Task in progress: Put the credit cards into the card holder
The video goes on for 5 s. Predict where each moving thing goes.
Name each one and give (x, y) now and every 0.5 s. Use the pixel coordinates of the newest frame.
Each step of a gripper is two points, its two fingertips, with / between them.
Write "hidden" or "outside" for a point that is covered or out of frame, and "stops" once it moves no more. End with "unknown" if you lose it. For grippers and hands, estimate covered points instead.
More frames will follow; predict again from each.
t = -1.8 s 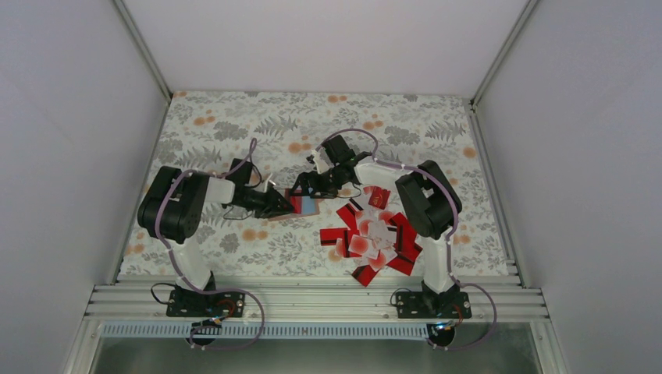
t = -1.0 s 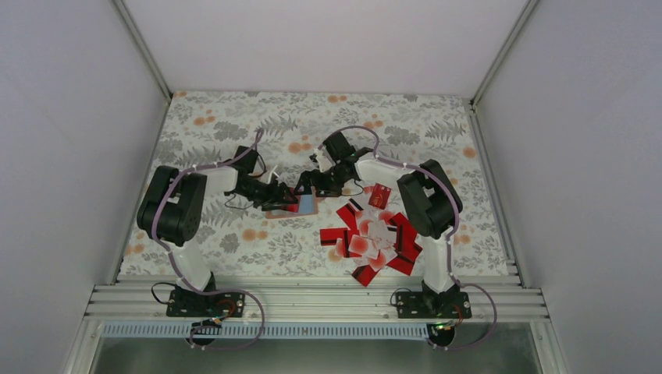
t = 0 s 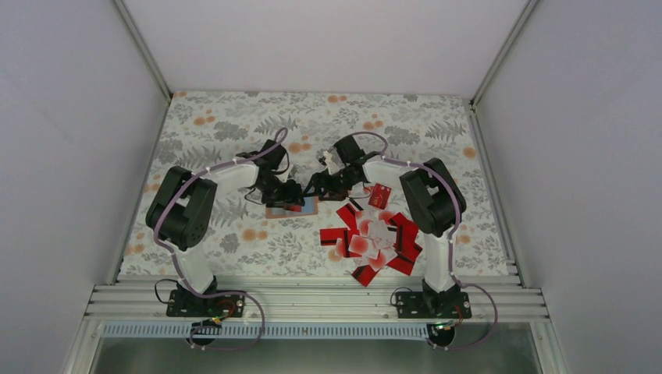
robot's left gripper: (288, 206)/(304, 205) (291, 206)/(301, 206) (284, 205)/(302, 205) (281, 199)/(297, 200) (281, 197)/(295, 198) (283, 199)/(294, 199) (286, 199)/(297, 199) (289, 198)/(300, 198) (281, 194)/(287, 194) (278, 202)/(282, 202) (282, 201)/(286, 201)

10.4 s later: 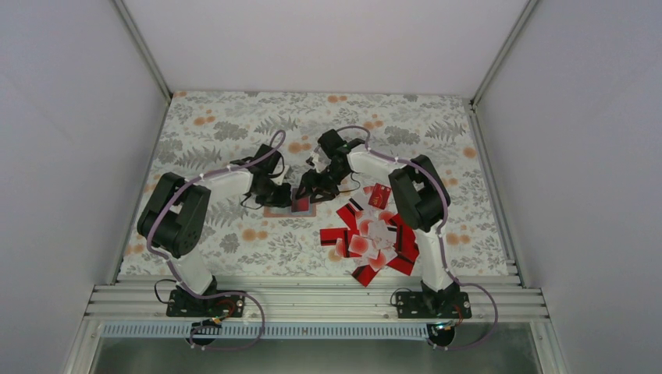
robot's left gripper: (287, 204)/(291, 204) (280, 192)/(283, 192) (267, 191)/(271, 191) (262, 194)/(265, 193) (263, 197)/(267, 197) (273, 205)/(278, 205) (276, 205)/(283, 204) (270, 198)/(280, 197) (271, 202)/(282, 200) stops
robot's right gripper: (296, 198)/(310, 202) (292, 195)/(306, 199) (278, 195)/(290, 199) (273, 199)/(285, 202) (289, 193)/(304, 194) (309, 202)/(325, 202) (327, 197)/(344, 197) (324, 196)/(342, 197) (324, 197)/(341, 198) (316, 197)/(331, 199) (316, 201)/(325, 203)

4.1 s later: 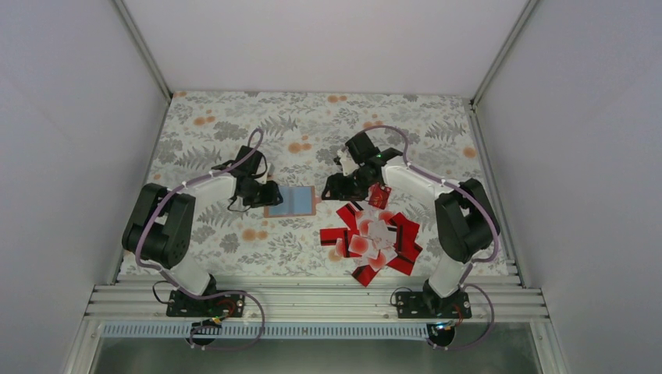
robot's left gripper: (271, 202)/(282, 200) (272, 201)/(283, 200) (277, 200)/(288, 199) (289, 198)/(299, 196) (308, 180)/(316, 178) (263, 194)/(275, 193) (266, 198)/(278, 197) (270, 201)/(282, 200) (276, 200)/(288, 199) (285, 193)/(297, 194) (306, 193)/(317, 193)
robot's right gripper: (323, 197)/(340, 198) (314, 196)/(328, 197) (317, 202)/(323, 203) (317, 203)/(322, 204) (317, 202)/(322, 203) (317, 202)/(322, 203) (317, 202)/(322, 202) (317, 202)/(322, 202) (317, 202)/(321, 203) (316, 202)/(321, 203) (322, 197)/(327, 199)

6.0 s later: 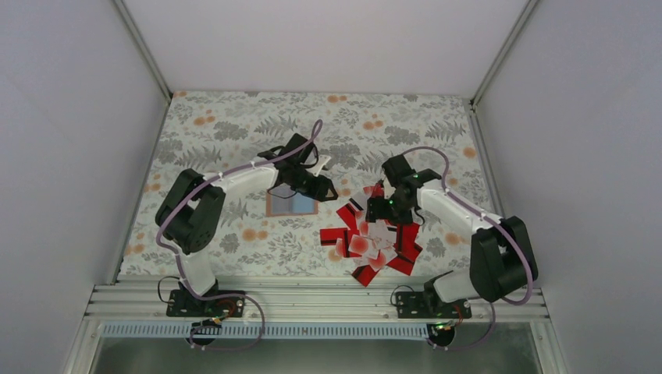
white card with faint red print: (382, 235) (381, 235) (379, 237) (377, 237) (369, 235) (363, 233) (358, 231) (354, 231) (347, 230) stops
white card with red circle: (363, 246) (363, 246) (362, 247) (361, 248) (359, 248) (358, 247) (357, 247) (356, 248) (350, 249) stops
robot's left gripper: (327, 194)/(337, 197) (325, 198)/(335, 202) (324, 198)/(334, 202) (326, 202)/(336, 205) (333, 204)/(342, 206) (338, 213)/(347, 215) (339, 220)/(348, 221) (343, 219)/(352, 219) (341, 218)/(352, 217) (339, 218)/(351, 218) (338, 218)/(346, 216)
robot's right gripper: (367, 219)/(391, 221) (366, 232)/(392, 231) (365, 238)/(384, 237) (363, 236)/(380, 235) (343, 229)/(360, 229) (354, 236)/(371, 236) (359, 234)/(370, 236) (362, 235)/(363, 236) (355, 237)/(357, 237) stops

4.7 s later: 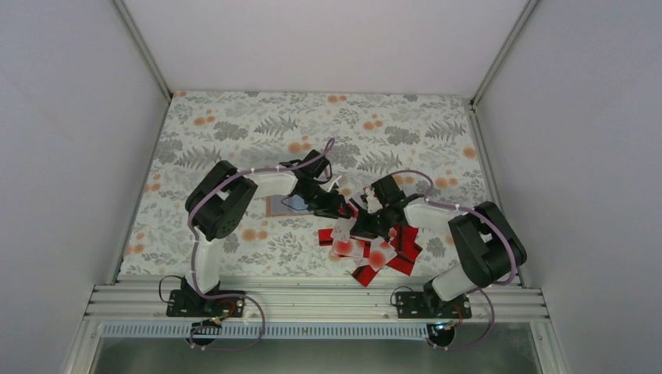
white card with faint red print: (343, 229) (344, 229) (344, 227) (343, 226) (340, 224) (339, 221) (334, 202) (315, 156) (287, 162) (279, 194) (279, 199)
robot's left gripper: (339, 218)/(350, 218) (340, 217)/(346, 215) (344, 215)/(349, 213) (346, 215)/(350, 212) (349, 225)/(353, 222) (344, 221)/(346, 221) (345, 200)/(346, 200) (318, 143)/(318, 143) (287, 170)/(287, 170) (281, 193)/(281, 193) (282, 196)/(283, 196)
robot's right gripper: (353, 236)/(354, 236) (353, 236)/(354, 236) (352, 235)/(353, 236) (351, 234)/(353, 234) (350, 233)/(351, 233) (350, 231)/(351, 231) (358, 222)/(363, 222) (341, 162)/(350, 164) (329, 167)/(337, 169) (314, 194)/(319, 194) (311, 196)/(313, 196)

